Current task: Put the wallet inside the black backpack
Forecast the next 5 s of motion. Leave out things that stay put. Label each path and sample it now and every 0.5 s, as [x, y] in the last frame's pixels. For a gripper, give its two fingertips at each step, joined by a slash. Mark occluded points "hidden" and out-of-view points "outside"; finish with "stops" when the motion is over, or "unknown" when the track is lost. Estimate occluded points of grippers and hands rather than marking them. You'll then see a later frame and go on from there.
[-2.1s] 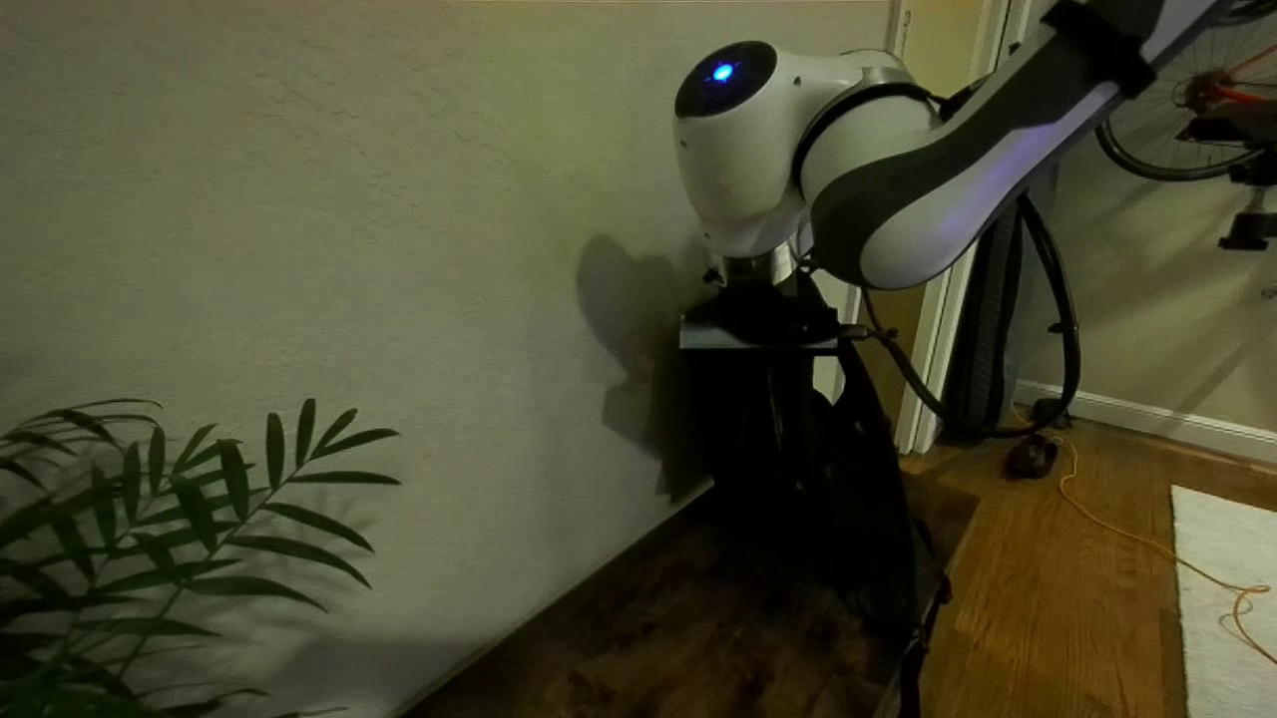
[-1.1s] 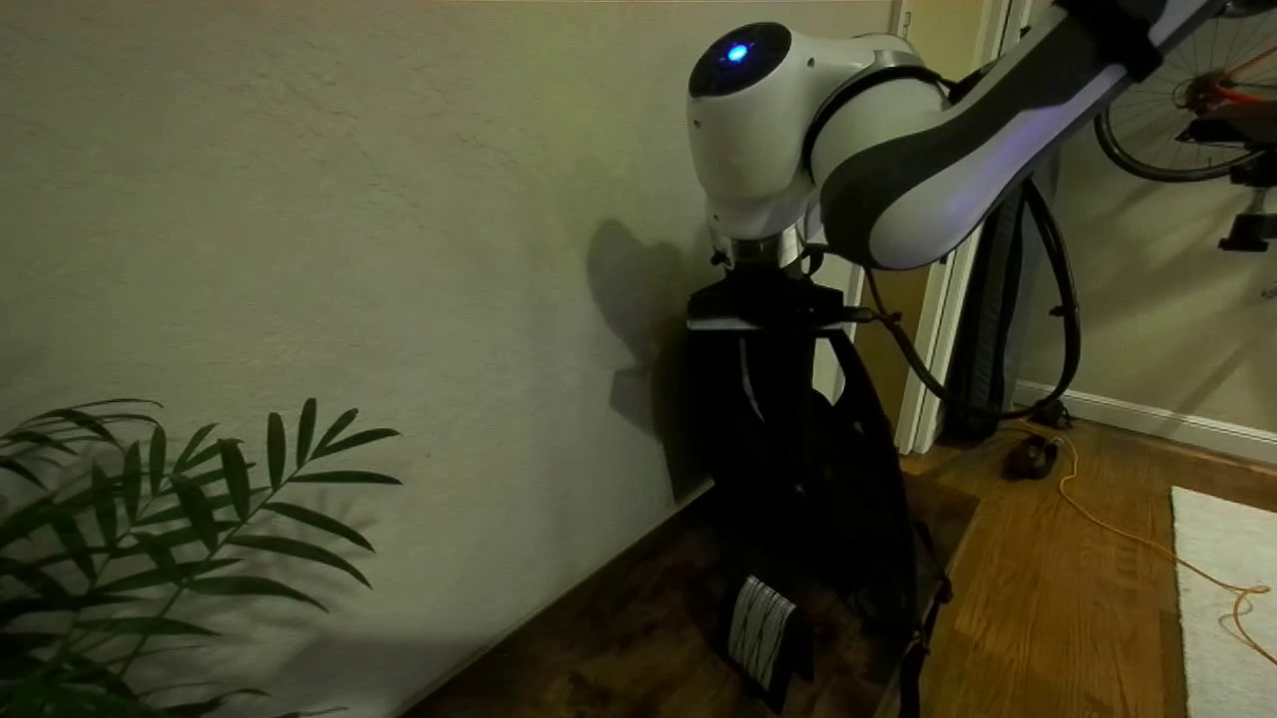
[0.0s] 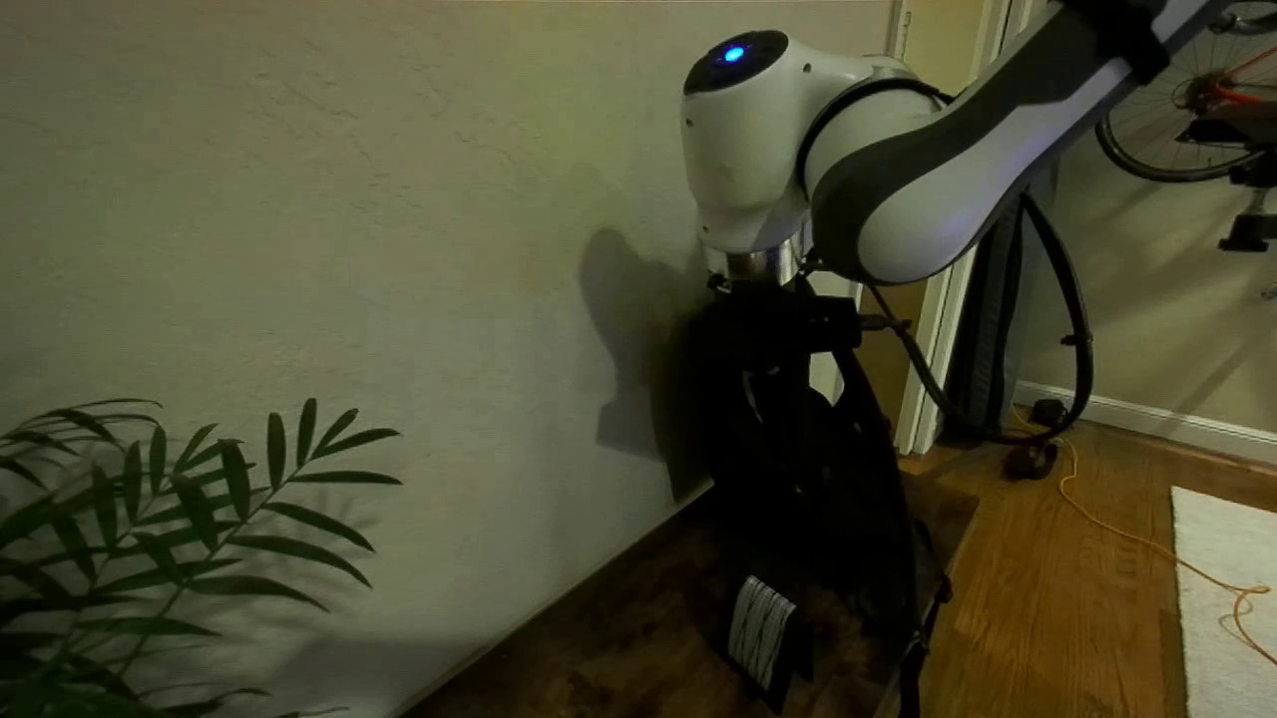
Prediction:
gripper: [761, 383]/[757, 383] [761, 425]/[757, 426] [767, 466]/[763, 467] [763, 484]/[759, 486] [773, 507]/[770, 510] [794, 506]/[767, 528] [802, 491]/[753, 535] [803, 498]/[755, 544] [803, 519]/[757, 566] [795, 534]/[751, 583] [789, 547]/[747, 596]

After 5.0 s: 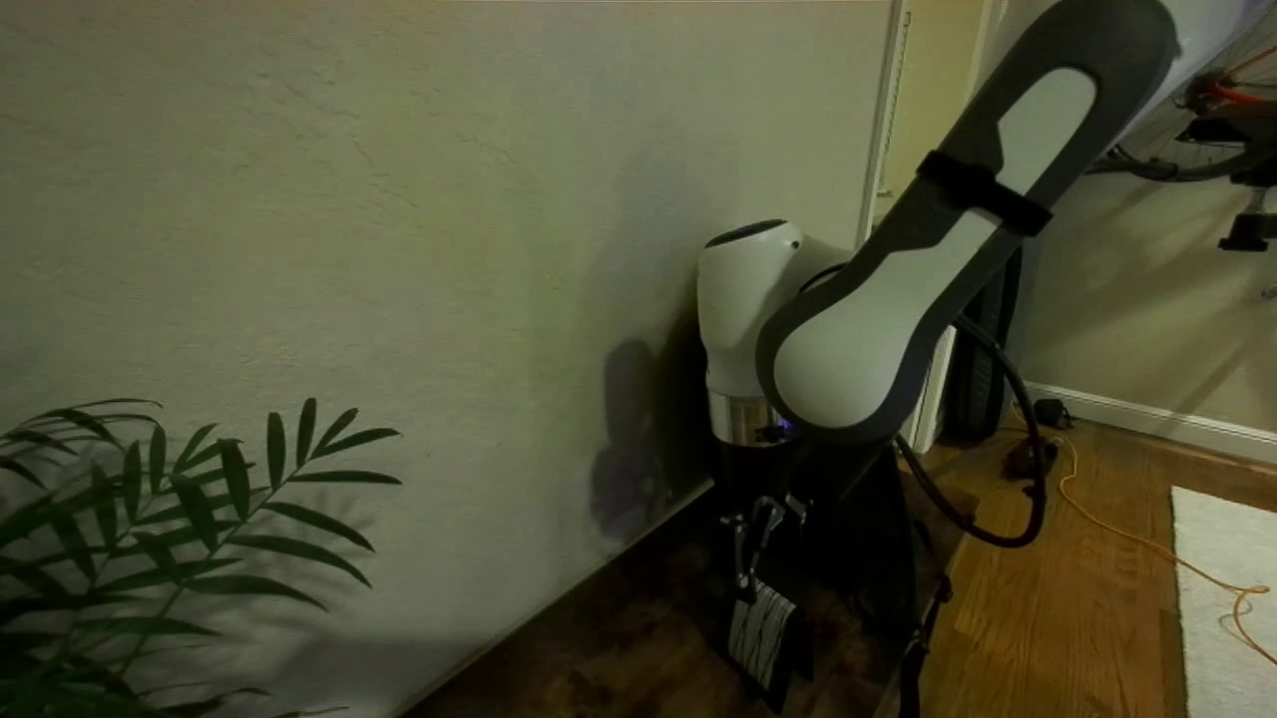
black wallet with white stripes: [766, 638] [766, 638] [766, 638] [766, 638] [764, 638] [757, 617] [751, 596] [747, 574] [748, 547] [750, 521] [750, 491]
gripper: [789, 547]/[747, 596] [779, 553]/[738, 602] [780, 565]/[739, 613] [784, 575]/[741, 621] [776, 590]/[749, 619] [763, 600]/[755, 608] [751, 583]/[743, 590] [742, 543]/[734, 548] [734, 510]/[725, 515] [739, 492]/[729, 498] [748, 460]/[737, 465]

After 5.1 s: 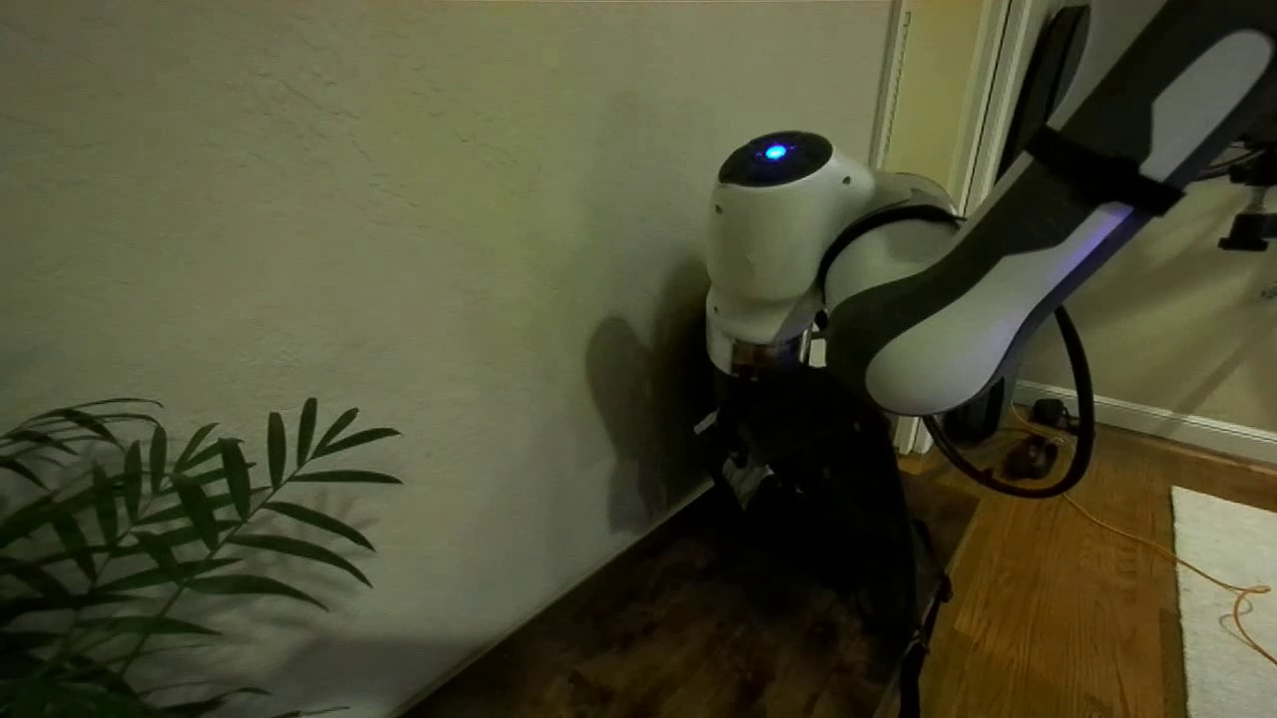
black wallet with white stripes: [750, 487] [757, 460] [762, 445] [768, 434] [768, 424] [768, 410] [766, 398] [770, 385] [774, 379] [778, 362] [774, 349]
gripper: [747, 454]/[737, 459] [746, 426]/[735, 430] [754, 402]/[743, 407] [756, 396]/[744, 401] [755, 383]/[743, 387] [758, 365]/[746, 369] [753, 357]/[741, 361] [762, 340]/[749, 344] [769, 335]/[756, 339] [774, 322]/[762, 325] [772, 312]/[760, 315]

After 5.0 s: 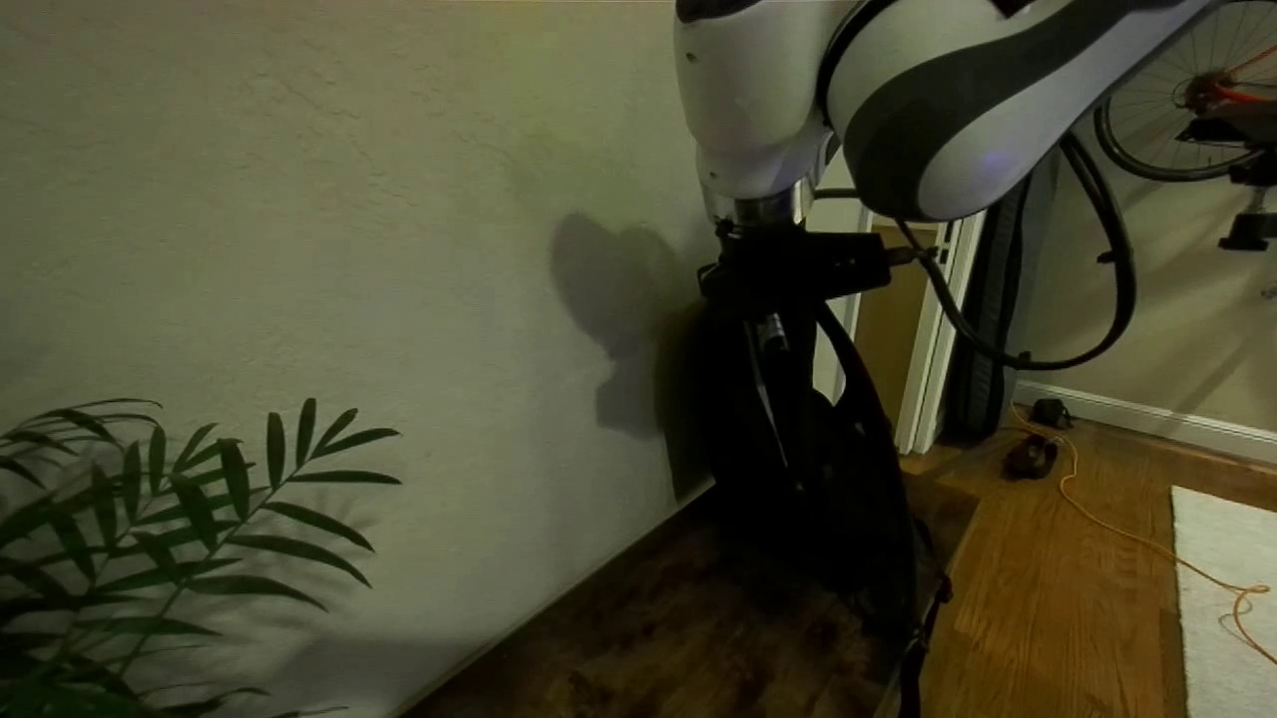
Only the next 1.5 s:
gripper: [772, 312]/[760, 315] [761, 326]/[750, 328] [763, 337]/[747, 340] [778, 330]/[727, 340]

